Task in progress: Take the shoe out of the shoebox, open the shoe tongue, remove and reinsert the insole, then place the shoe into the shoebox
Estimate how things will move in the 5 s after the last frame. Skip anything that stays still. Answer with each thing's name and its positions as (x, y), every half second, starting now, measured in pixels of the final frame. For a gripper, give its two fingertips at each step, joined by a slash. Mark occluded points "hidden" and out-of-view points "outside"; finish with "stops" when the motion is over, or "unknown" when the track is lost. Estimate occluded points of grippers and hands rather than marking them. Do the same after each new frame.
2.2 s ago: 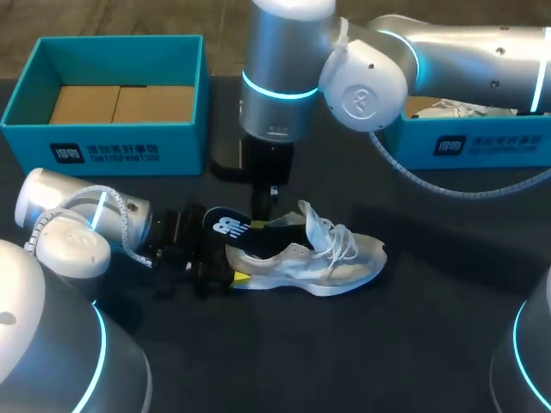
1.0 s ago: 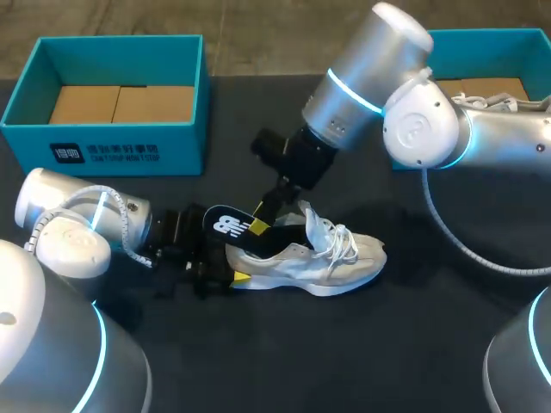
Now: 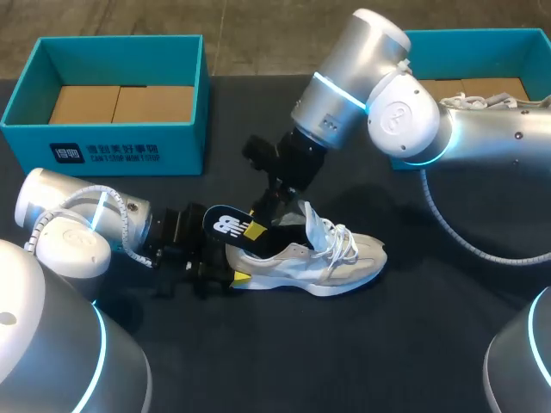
black insole with blue underside: (277, 238) (262, 222) (254, 204) (247, 186) (232, 155) (215, 113) (218, 86) (238, 97) (255, 107) (263, 109) (293, 125)
robot's right gripper: (249, 238)/(249, 231) (238, 213)/(238, 213) (231, 182)/(231, 181) (231, 177)/(231, 177) (210, 137)/(210, 137) (195, 79)/(196, 79) (202, 39)/(203, 39) (223, 49)/(224, 49) (241, 64)/(241, 64) (249, 63)/(250, 64) (279, 77)/(280, 77)

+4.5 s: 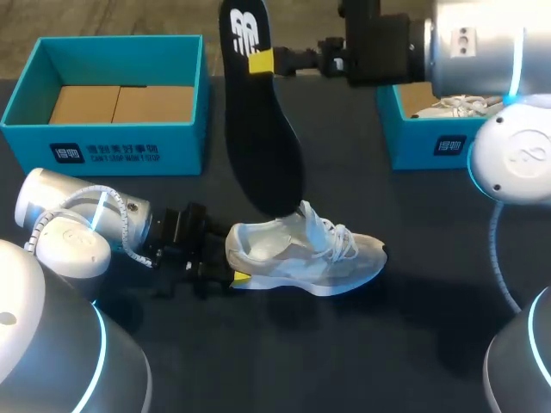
black insole with blue underside: (263, 109) (293, 125) (318, 143) (326, 158) (328, 162) stops
robot's left gripper: (251, 245)/(250, 277) (251, 245)/(250, 277) (251, 245)/(250, 277) (251, 245)/(250, 277) (251, 245)/(250, 277) (251, 245)/(249, 278) (247, 243)/(246, 278) (238, 238)/(236, 274) (233, 230)/(228, 265) (239, 225)/(231, 259) (246, 221)/(240, 256)
robot's right gripper: (249, 63)/(250, 64) (279, 77)/(280, 77) (310, 91)/(311, 91) (323, 108)/(323, 108) (322, 115)/(323, 115) stops

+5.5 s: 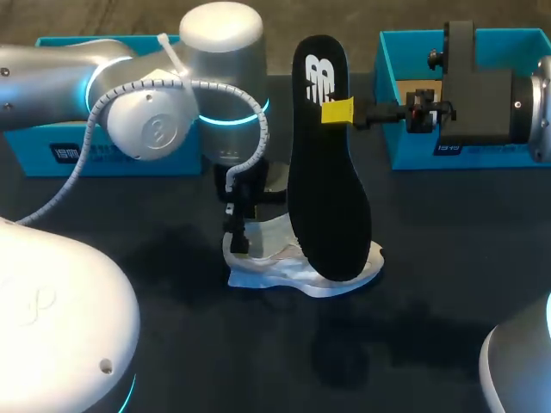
beige and white sneaker: (302, 256) (302, 256) (302, 256) (302, 256) (302, 255) (301, 251) (298, 248) (296, 247) (285, 244) (277, 231) (281, 236)
robot's left gripper: (249, 219)/(243, 255) (251, 214)/(246, 251) (270, 201)/(266, 237) (291, 213)/(287, 246) (291, 231)/(290, 238) (289, 232)/(288, 233) (292, 229)/(291, 230) (295, 224)/(294, 225) (288, 222)/(286, 222) (289, 214)/(287, 213) (297, 217)/(295, 216)

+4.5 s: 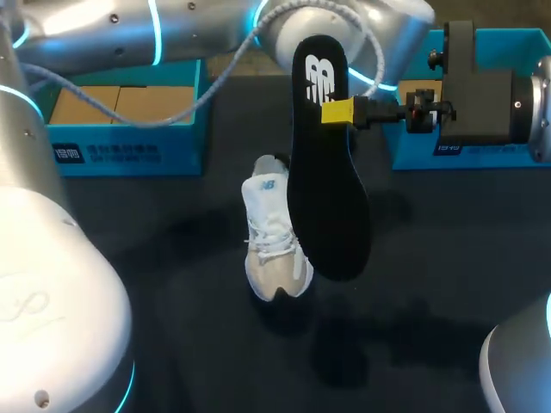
beige and white sneaker: (277, 231) (281, 236) (281, 244) (275, 256) (274, 261) stops
black insole with blue underside: (328, 163) (328, 163) (328, 163) (328, 163) (328, 163) (328, 163) (328, 163) (335, 147) (354, 134) (355, 119) (357, 103)
robot's left gripper: (289, 214)/(287, 213) (297, 217)/(295, 216) (294, 228)/(293, 227) (287, 240)/(285, 239) (291, 248)/(281, 242) (320, 227)/(281, 214) (327, 185)/(282, 180) (316, 165)/(268, 165) (275, 155)/(225, 154) (267, 148)/(219, 156) (275, 137)/(232, 155)
robot's right gripper: (322, 114)/(323, 115) (322, 114)/(323, 115) (322, 114)/(323, 115) (322, 114)/(323, 115) (322, 114)/(323, 115) (322, 114)/(323, 115) (322, 114)/(323, 115) (333, 98)/(333, 99) (358, 82)/(358, 83) (359, 64)/(359, 65) (363, 49)/(364, 50)

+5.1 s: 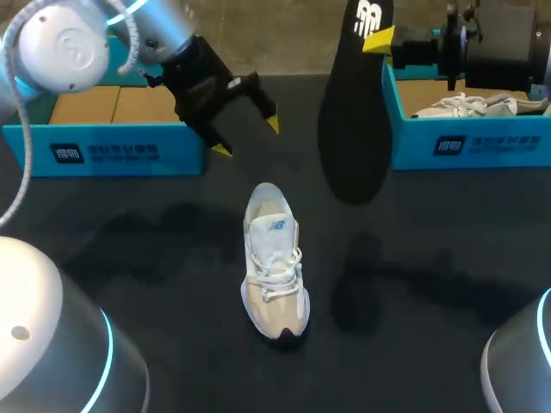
black insole with blue underside: (357, 100) (353, 85) (326, 97) (300, 103) (285, 107) (281, 104) (277, 101) (268, 103) (258, 105) (246, 94) (245, 82)
robot's left gripper: (275, 131)/(233, 152) (264, 103)/(232, 135) (263, 87)/(242, 126) (267, 70)/(259, 111) (278, 74)/(276, 108) (282, 93)/(282, 97) (275, 89)/(275, 92) (259, 91)/(259, 95) (256, 91)/(256, 94) (246, 82)/(245, 86) (244, 81)/(244, 85)
robot's right gripper: (365, 47)/(365, 48) (364, 31)/(364, 32) (334, 47)/(334, 48) (305, 57)/(305, 58) (288, 61)/(289, 62) (288, 61)/(288, 62) (295, 47)/(299, 77) (340, 62)/(340, 105) (351, 62)/(351, 104) stops

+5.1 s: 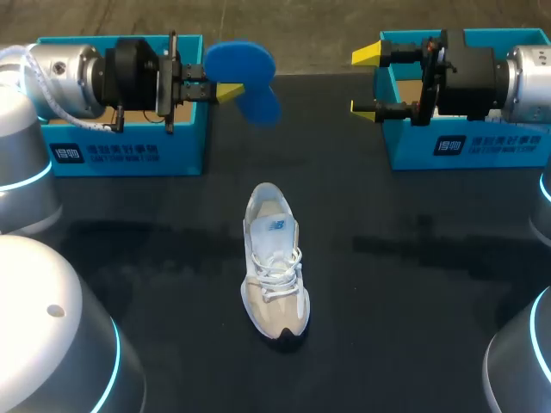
black insole with blue underside: (245, 79) (244, 73) (251, 83) (254, 97) (265, 112) (271, 114) (278, 114) stops
robot's left gripper: (244, 80)/(244, 84) (244, 80)/(244, 83) (250, 88)/(249, 89) (251, 94)/(251, 93) (261, 102)/(261, 99) (267, 99)/(266, 97) (274, 100)/(274, 98) stops
robot's right gripper: (352, 62)/(351, 104) (352, 62)/(351, 104) (351, 62)/(351, 104) (349, 64)/(351, 105) (325, 55)/(345, 93) (309, 34)/(346, 70) (283, 40)/(336, 66) (264, 52)/(326, 64) (254, 56)/(317, 61) (245, 59)/(308, 62) (244, 59)/(308, 62)

